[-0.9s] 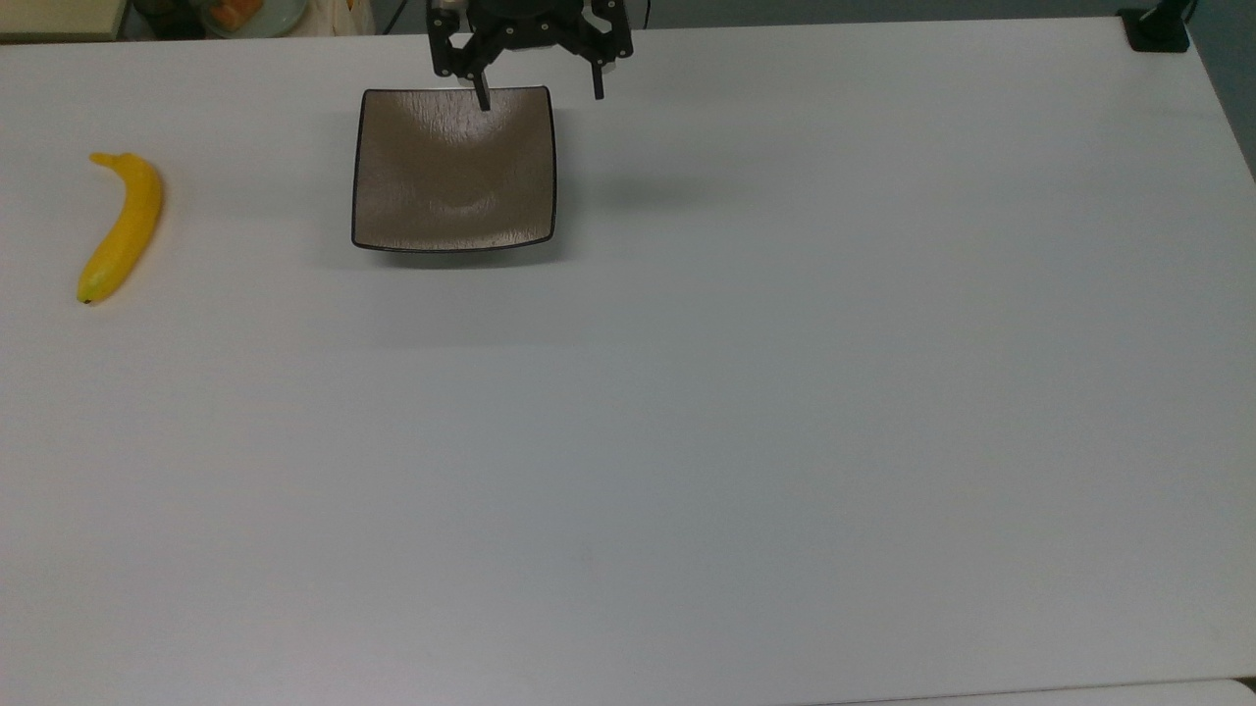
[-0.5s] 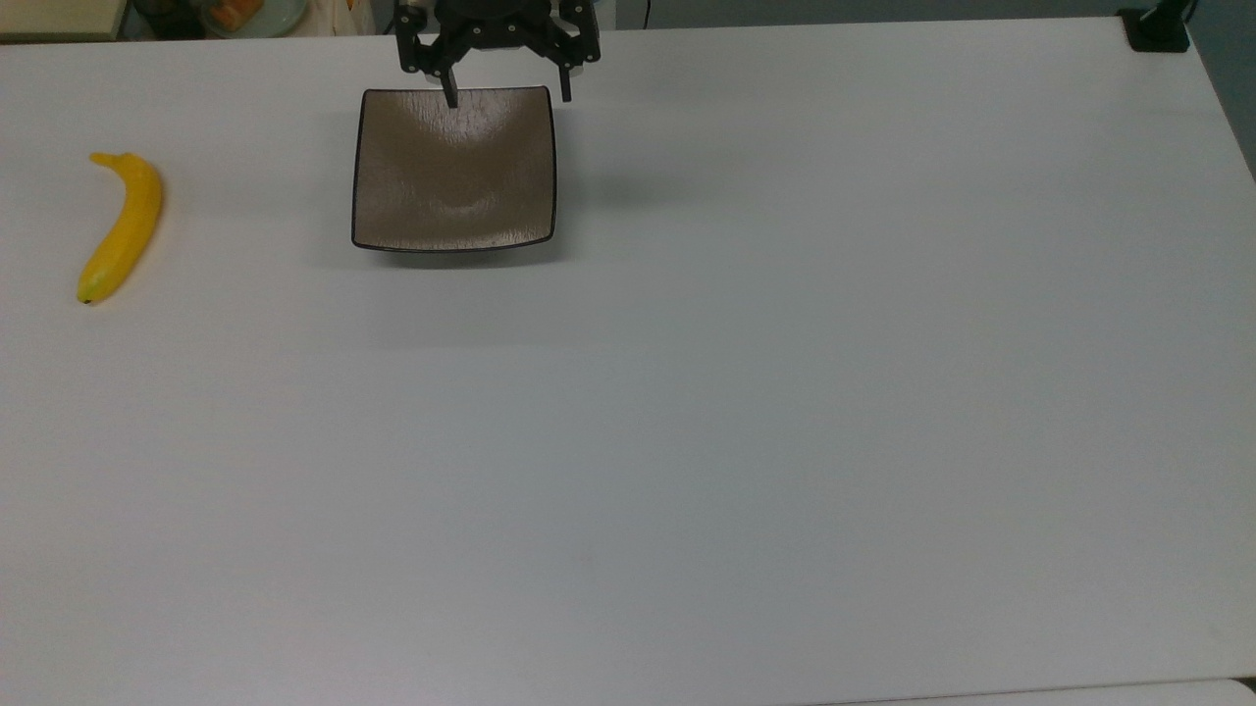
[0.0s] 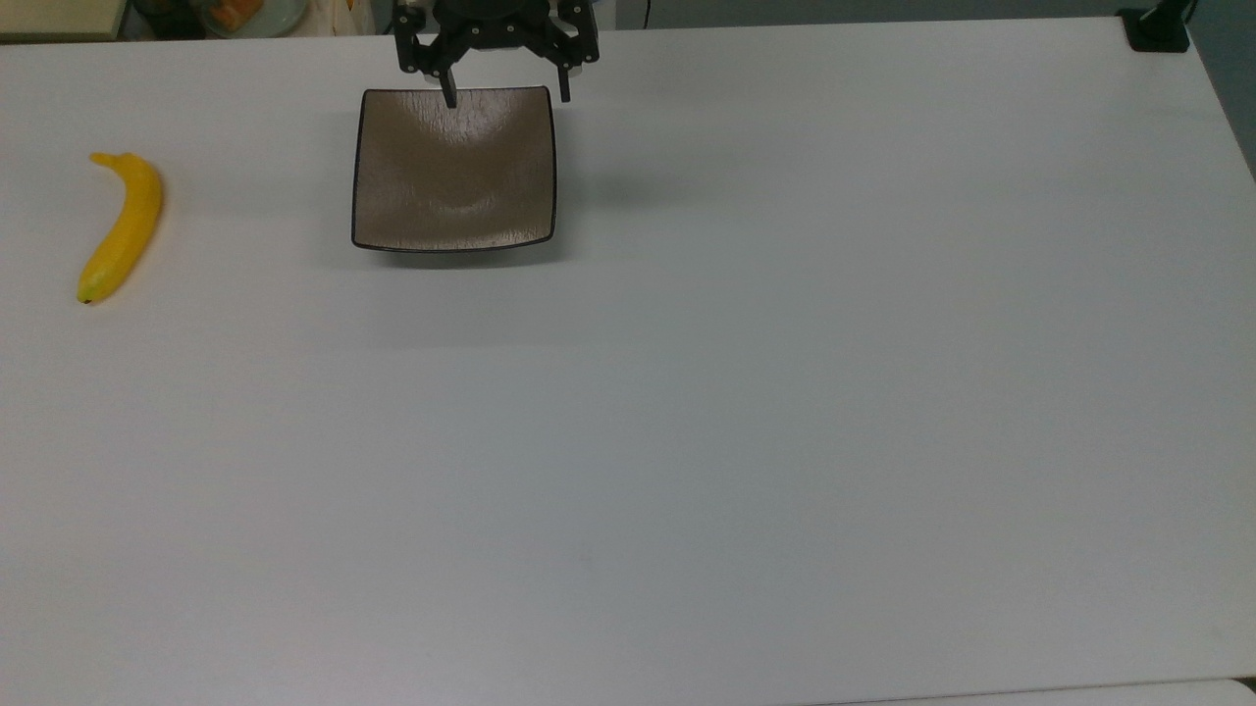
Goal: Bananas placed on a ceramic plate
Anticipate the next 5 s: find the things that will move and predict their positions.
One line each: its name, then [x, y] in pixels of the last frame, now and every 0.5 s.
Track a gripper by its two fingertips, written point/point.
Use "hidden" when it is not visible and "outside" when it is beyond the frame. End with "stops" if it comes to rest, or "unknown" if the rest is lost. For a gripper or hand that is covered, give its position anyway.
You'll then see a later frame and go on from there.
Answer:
yellow banana: [129, 225] [129, 225] [129, 225] [129, 225] [129, 225] [132, 226] [139, 229] [142, 231] [166, 229] [249, 221] [338, 203]
gripper: [457, 100]/[560, 94] [409, 111]/[513, 111] [278, 155]/[381, 164] [157, 188]/[257, 201] [85, 202]/[184, 210] [84, 215]/[177, 215] [108, 229]/[186, 226] [132, 232]/[160, 229] [124, 234]/[154, 231] [211, 222]/[240, 218] [335, 199]/[363, 195]

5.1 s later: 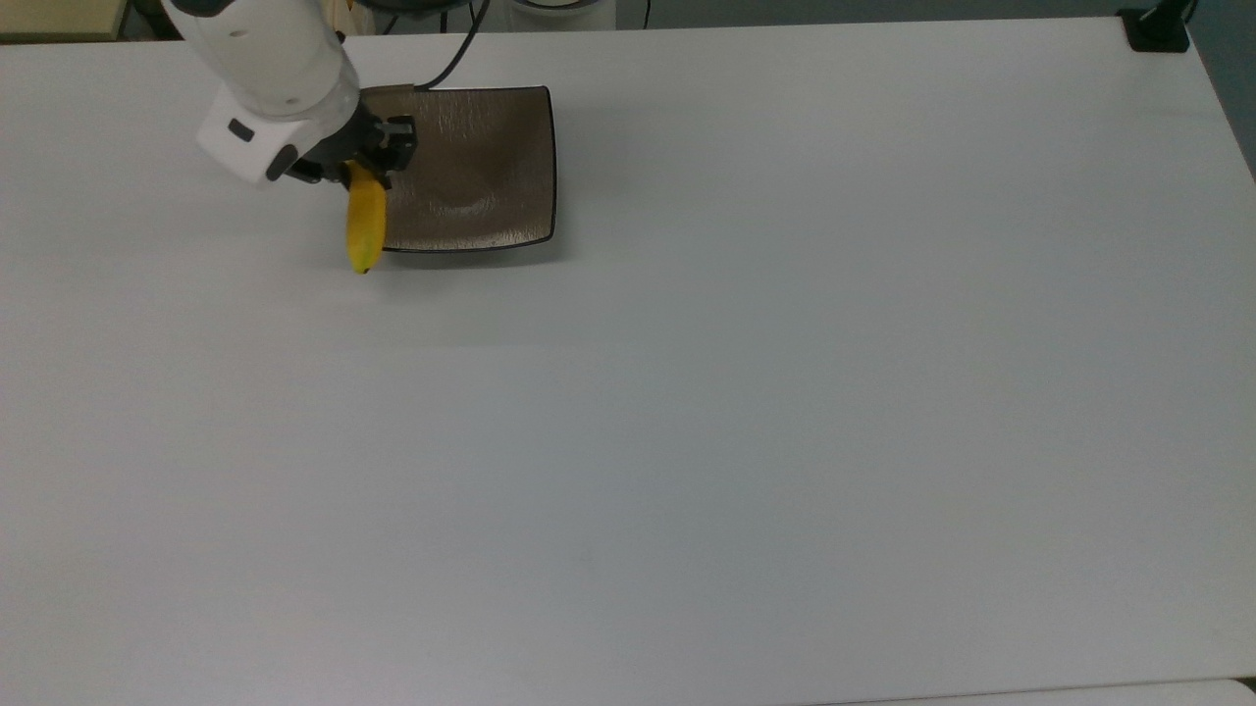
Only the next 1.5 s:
yellow banana: [365, 194] [481, 170] [460, 167] [445, 174]
gripper: [355, 186]/[384, 181] [358, 171]/[444, 159] [341, 174]/[434, 174] [408, 146]/[512, 150]

